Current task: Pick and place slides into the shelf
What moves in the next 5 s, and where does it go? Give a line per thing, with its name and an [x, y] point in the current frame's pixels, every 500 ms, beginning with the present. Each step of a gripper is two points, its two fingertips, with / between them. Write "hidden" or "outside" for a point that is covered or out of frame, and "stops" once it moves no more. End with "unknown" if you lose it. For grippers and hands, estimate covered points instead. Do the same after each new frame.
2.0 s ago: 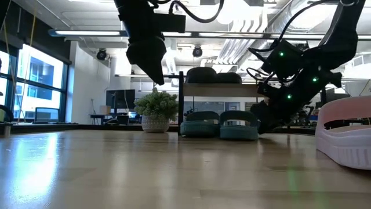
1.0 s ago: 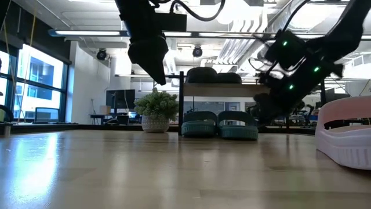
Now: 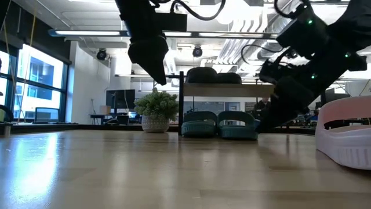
robot's left gripper: [164, 79]/[165, 85] [164, 79]/[165, 86] [164, 79]/[165, 86] [164, 79]/[165, 86] [173, 88]/[174, 93] [182, 105]/[184, 109] [180, 116]/[181, 119] [183, 113]/[185, 117] stops
robot's right gripper: [256, 131]/[256, 131] [250, 133]/[250, 133] [248, 133]/[248, 133] [249, 130]/[249, 130] [265, 122]/[265, 122] [261, 128]/[261, 128] [255, 134]/[255, 134] [252, 134]/[252, 134] [255, 135]/[255, 135] [257, 136]/[257, 136] [262, 127]/[262, 127]

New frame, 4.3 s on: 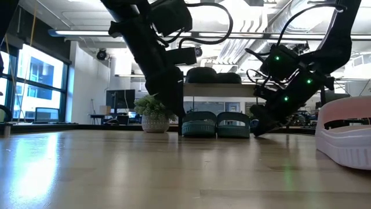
black slide sandal: [228, 78] [228, 78] [228, 78] [228, 78] [228, 78] [228, 78] [229, 78] [230, 78] [231, 78] [234, 74] [234, 71]
robot's left gripper: [182, 113]/[184, 117] [183, 114]/[185, 118] [187, 102]/[186, 103] [174, 70]/[173, 71] [161, 43]/[161, 41] stops
robot's right gripper: [256, 136]/[256, 136] [260, 135]/[260, 135] [256, 99]/[256, 99] [253, 36]/[253, 36] [247, 32]/[248, 32] [232, 64]/[234, 61] [229, 77]/[230, 73] [230, 77]/[231, 74] [231, 77]/[231, 77] [231, 70]/[231, 70] [230, 70]/[231, 70]

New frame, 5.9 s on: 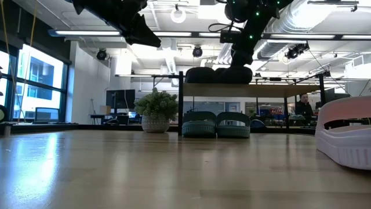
robot's right gripper: [230, 75]/[230, 75] [230, 77]/[230, 75] [231, 76]/[231, 73] [234, 72]/[234, 70] [245, 49]/[246, 48] [273, 21]/[272, 24] [306, 22]/[304, 27] [359, 53]/[355, 55] outside/[367, 19] [352, 91]/[347, 85] [364, 100]/[357, 93]

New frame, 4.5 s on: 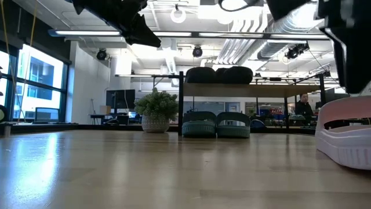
pink slide sandal: [347, 134] [347, 134] [347, 134] [347, 127] [338, 99] [324, 57] [299, 31] [324, 87] [318, 107] [301, 113] [283, 118]
robot's right gripper: [352, 91]/[347, 85] [364, 100]/[357, 93] [353, 98]/[347, 92] [368, 120]/[361, 110] [355, 115]/[355, 115] [317, 70]/[317, 70] [283, 22]/[283, 22] [313, 91]/[313, 91] [303, 111]/[303, 111] [287, 112]/[287, 112] [278, 113]/[278, 113]

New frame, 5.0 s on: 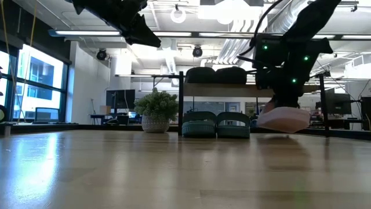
pink slide sandal: [283, 118] [281, 124] [278, 124] stops
robot's right gripper: [278, 113]/[278, 113] [277, 118]/[277, 118] [274, 118]/[274, 118] [274, 119]/[275, 115] [274, 116]/[275, 111] [283, 114]/[284, 108] [295, 100]/[297, 98] [311, 98]/[311, 98] [311, 128]/[311, 128] [301, 124]/[301, 124] [297, 133]/[297, 133]

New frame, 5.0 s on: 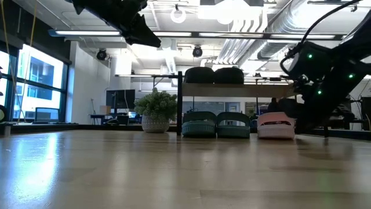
pink slide sandal: [276, 126] [274, 126] [272, 126] [270, 126] stops
robot's right gripper: [297, 133]/[297, 133] [286, 133]/[286, 133] [285, 135]/[285, 135] [287, 133]/[287, 133] [288, 131]/[288, 131] [288, 128]/[288, 128] [283, 104]/[283, 104] [284, 130]/[284, 130] [284, 132]/[284, 132] [282, 115]/[282, 115] [287, 13]/[287, 13]

